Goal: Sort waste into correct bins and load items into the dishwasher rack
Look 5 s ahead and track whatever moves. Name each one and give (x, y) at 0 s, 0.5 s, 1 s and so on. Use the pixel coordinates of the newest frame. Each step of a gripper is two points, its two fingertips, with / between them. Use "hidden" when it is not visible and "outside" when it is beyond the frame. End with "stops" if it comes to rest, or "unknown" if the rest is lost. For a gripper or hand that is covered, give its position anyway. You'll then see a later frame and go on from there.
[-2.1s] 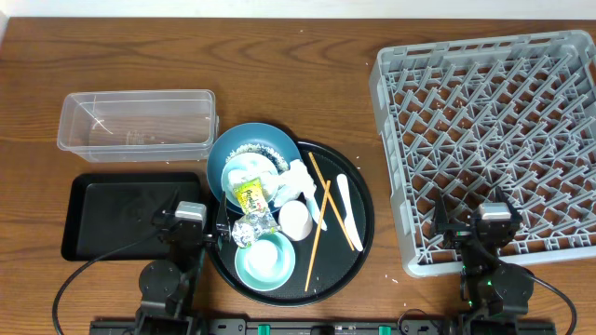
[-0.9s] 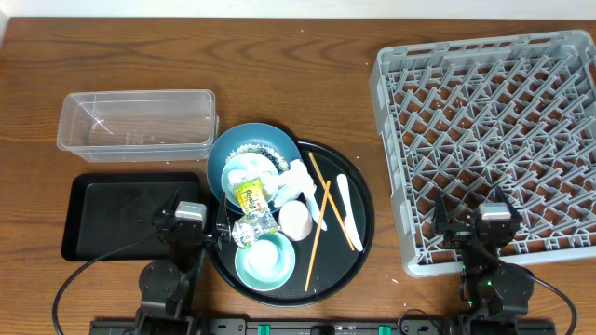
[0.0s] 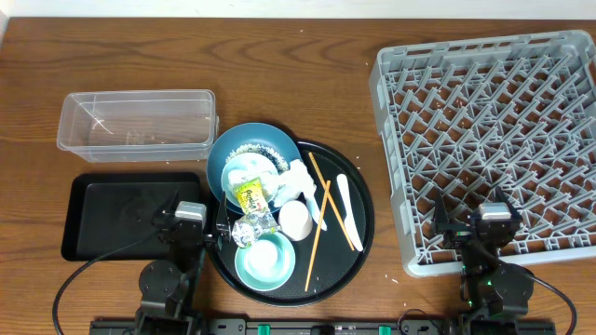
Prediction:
robot's left gripper: (180, 189)/(222, 195) (180, 189)/(222, 194) (182, 196)/(222, 199) (177, 184)/(220, 187) (185, 183)/(228, 186) (209, 189)/(247, 190) (224, 196)/(259, 194) (236, 193)/(265, 192) (253, 197)/(264, 198) (254, 197)/(261, 198) (248, 193)/(269, 195)
robot's right gripper: (439, 191)/(492, 189) (439, 190)/(491, 188) (449, 185)/(503, 186) (455, 167)/(510, 170) stops

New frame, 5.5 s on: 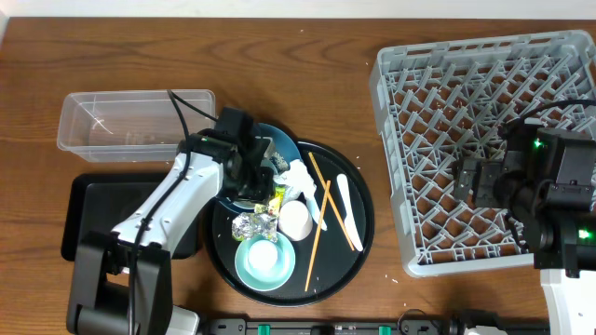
yellow and silver foil wrapper: (261, 215) (262, 206) (245, 185) (200, 147) (177, 127) (177, 128) (178, 129) hidden hidden hidden (178, 129)
small crumpled white tissue: hidden hidden hidden hidden (250, 177) (250, 177) (250, 177) hidden hidden hidden (181, 128)
robot's left gripper: (259, 194)/(273, 195) (265, 198)/(266, 198) (233, 148)/(234, 148) (143, 91)/(144, 91) (135, 104)/(162, 95) (183, 140)/(226, 130) (225, 176)/(267, 175) (234, 183)/(266, 184) (248, 185)/(249, 185) (194, 115)/(195, 115) (144, 111)/(169, 105)

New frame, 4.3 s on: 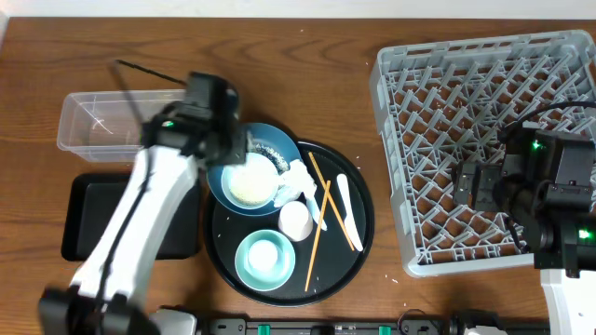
large crumpled white napkin: (294, 183) (294, 183) (294, 183) (294, 183) (294, 183) (294, 183) (294, 183) (295, 180) (288, 166) hidden hidden
robot's left gripper: (227, 144)/(228, 144) (163, 105)/(164, 105) (153, 113)/(187, 105) (250, 145)/(283, 146) (260, 175)/(293, 178) (268, 184)/(287, 185) (276, 181)/(282, 181) (280, 177)/(281, 177) (272, 155)/(273, 155) (182, 100)/(183, 100) (130, 105)/(152, 94)

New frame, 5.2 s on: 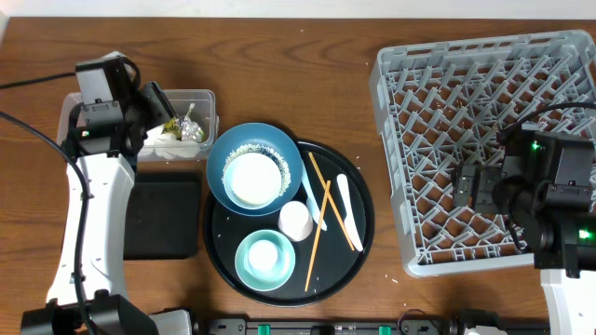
light blue bowl: (253, 181) (253, 181) (253, 181) (253, 181) (253, 181) (252, 181) (241, 176) (213, 181) (189, 186) (180, 182) (171, 177)
white rice: (253, 184) (253, 184) (253, 184) (253, 184) (253, 184) (252, 185) (242, 180) (216, 185) (191, 193) (183, 203) (174, 213)
robot's left gripper: (134, 110)/(162, 97) (218, 142)/(246, 138) (263, 165)/(289, 162) (270, 175)/(285, 173) (273, 177)/(288, 176) (277, 179)/(278, 179) (271, 172)/(272, 172) (238, 174)/(240, 174) (208, 176)/(209, 176) (177, 180)/(177, 180) (166, 168)/(166, 168)

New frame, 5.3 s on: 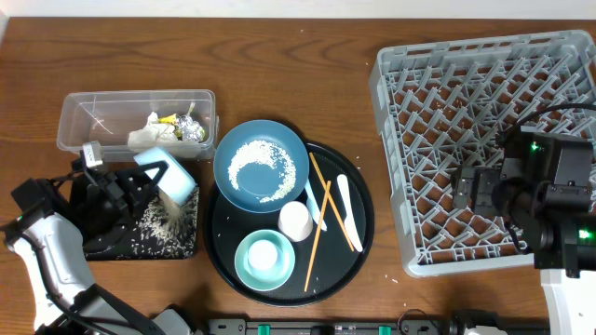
light blue bowl: (166, 175) (155, 176) (149, 178) (146, 177) (145, 177) (146, 175) (178, 156) (274, 162) (326, 198) (351, 221) (356, 234)
robot's left gripper: (165, 165)/(165, 164) (152, 165)/(152, 165) (149, 173)/(149, 173) (146, 168)/(146, 167) (145, 167)/(145, 167) (143, 164)/(143, 164) (184, 135)/(184, 135) (306, 167)/(307, 167) (365, 218)/(366, 219) (364, 225)/(371, 230) (339, 205)/(352, 213)

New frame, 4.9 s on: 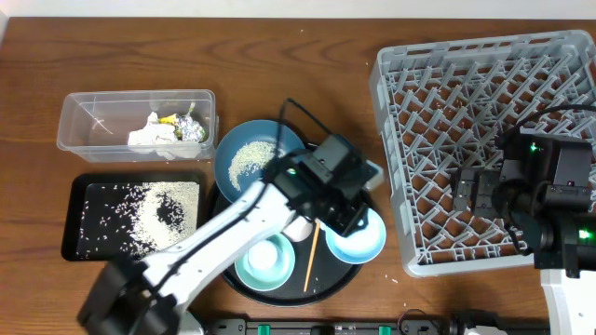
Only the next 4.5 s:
light blue bowl: (356, 234) (356, 234) (356, 234) (356, 234) (355, 234) (351, 221) (371, 160) (483, 68) hidden hidden
robot's left gripper: (354, 217)/(366, 225) (225, 184)/(251, 185) (169, 191)/(201, 181) stops
robot's right gripper: (453, 179)/(507, 183) (415, 174)/(459, 165) (346, 219)/(378, 197) (360, 225)/(386, 211) (368, 230)/(381, 223) (375, 226)/(375, 226) (399, 142)/(399, 142) (534, 54)/(534, 54) outside outside

